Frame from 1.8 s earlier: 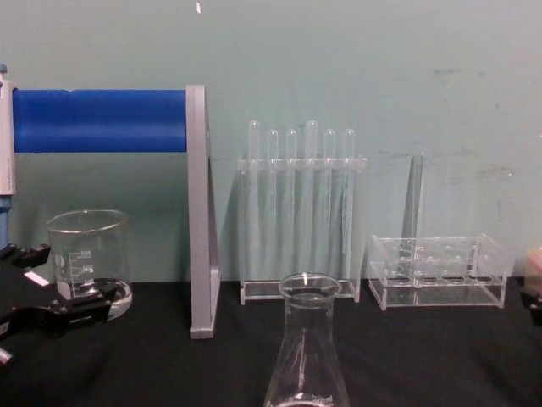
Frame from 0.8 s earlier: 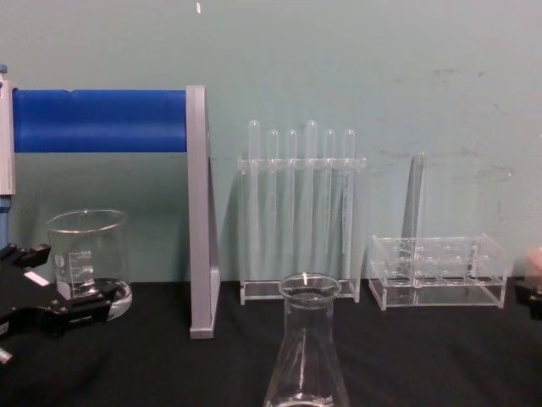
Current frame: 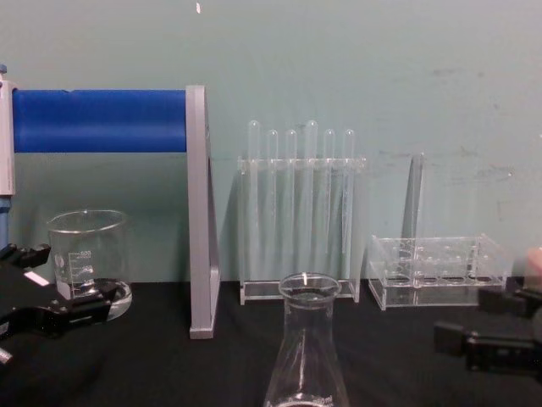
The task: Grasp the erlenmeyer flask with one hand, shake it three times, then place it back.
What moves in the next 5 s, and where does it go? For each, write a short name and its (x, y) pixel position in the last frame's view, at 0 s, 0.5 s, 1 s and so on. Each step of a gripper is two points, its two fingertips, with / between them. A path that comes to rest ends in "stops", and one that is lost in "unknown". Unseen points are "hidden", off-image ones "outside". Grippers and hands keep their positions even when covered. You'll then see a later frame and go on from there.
glass erlenmeyer flask: (307, 376) (307, 376) (307, 376) (307, 376) (307, 376) (307, 376) (305, 378) (314, 340) (326, 288) (338, 235) (338, 238)
robot's right gripper: (439, 329)/(481, 293) (371, 346)/(412, 308) (324, 351)/(367, 303) (285, 343)/(330, 297) (266, 333)/(313, 290) (266, 332)/(310, 291) (276, 321)/(301, 298) (280, 313)/(302, 294) (310, 206)/(333, 193) (323, 157)/(347, 147) (323, 162)/(346, 153)

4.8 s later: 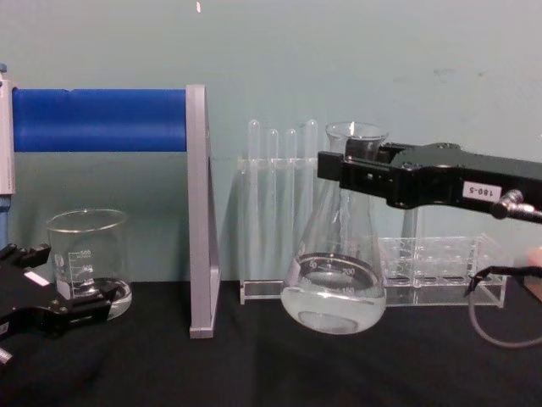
glass erlenmeyer flask: (339, 235) (336, 242) (307, 257) (248, 314) (240, 351) (295, 312) (350, 273) (378, 253) (316, 293) (257, 364) (249, 361)
robot's right gripper: (324, 158)/(348, 149) (320, 166)/(344, 156) (290, 175)/(314, 164) (226, 216)/(248, 198) (208, 254)/(227, 226) (242, 227)/(266, 210) (335, 193)/(363, 185) (359, 188)/(388, 183) (283, 218)/(310, 206) (218, 282)/(239, 255) (212, 287)/(233, 258)

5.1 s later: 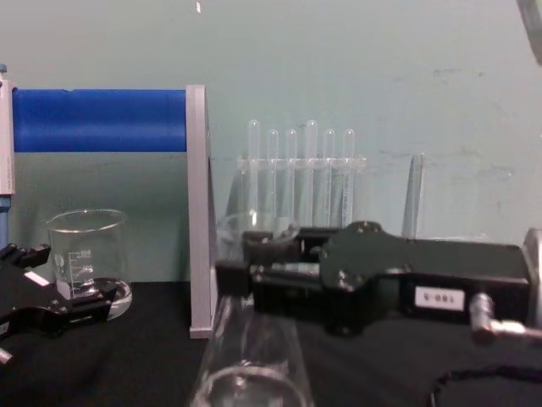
glass erlenmeyer flask: (250, 357) (328, 267) (374, 252) (352, 259) (284, 312) (254, 351) (249, 353) (279, 327) (326, 292) (373, 257) (352, 264)
robot's right gripper: (219, 270)/(242, 244) (306, 197)/(334, 186) (365, 185)/(394, 179) (340, 187)/(368, 180) (251, 232)/(277, 214) (218, 270)/(242, 242) (214, 268)/(238, 240) (260, 221)/(287, 205) (344, 189)/(374, 184) (372, 187)/(402, 184) (340, 188)/(369, 182)

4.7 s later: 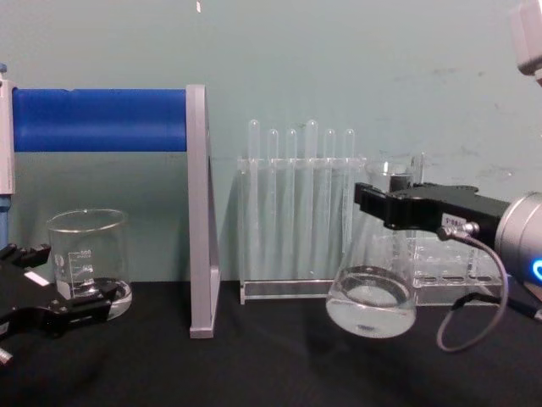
glass erlenmeyer flask: (376, 252) (336, 272) (303, 289) (293, 298) (290, 313) (294, 338) (297, 360) (298, 370) (299, 374) stops
robot's right gripper: (362, 188)/(392, 184) (321, 194)/(350, 186) (276, 215)/(303, 202) (265, 222)/(292, 207) (266, 228)/(293, 213) (269, 265)/(295, 249) (275, 292)/(300, 276) (274, 306)/(299, 290) (274, 310)/(300, 294) (274, 310)/(300, 293) (261, 318)/(310, 286)

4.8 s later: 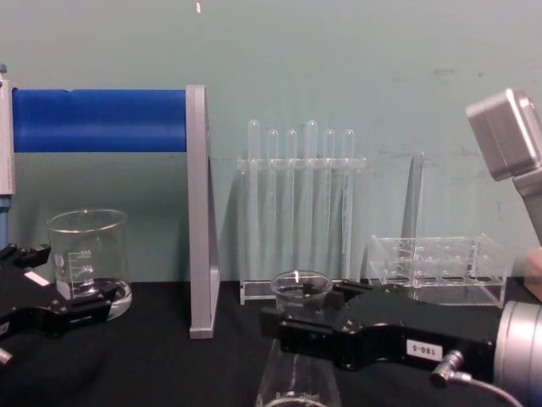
robot's right gripper: (266, 314)/(305, 289) (259, 321)/(314, 284) (259, 321)/(314, 285) (274, 328)/(327, 292) (297, 337)/(347, 297) (346, 335)/(392, 295) (373, 276)/(433, 255) (371, 269)/(438, 253) (368, 291)/(435, 270) stops

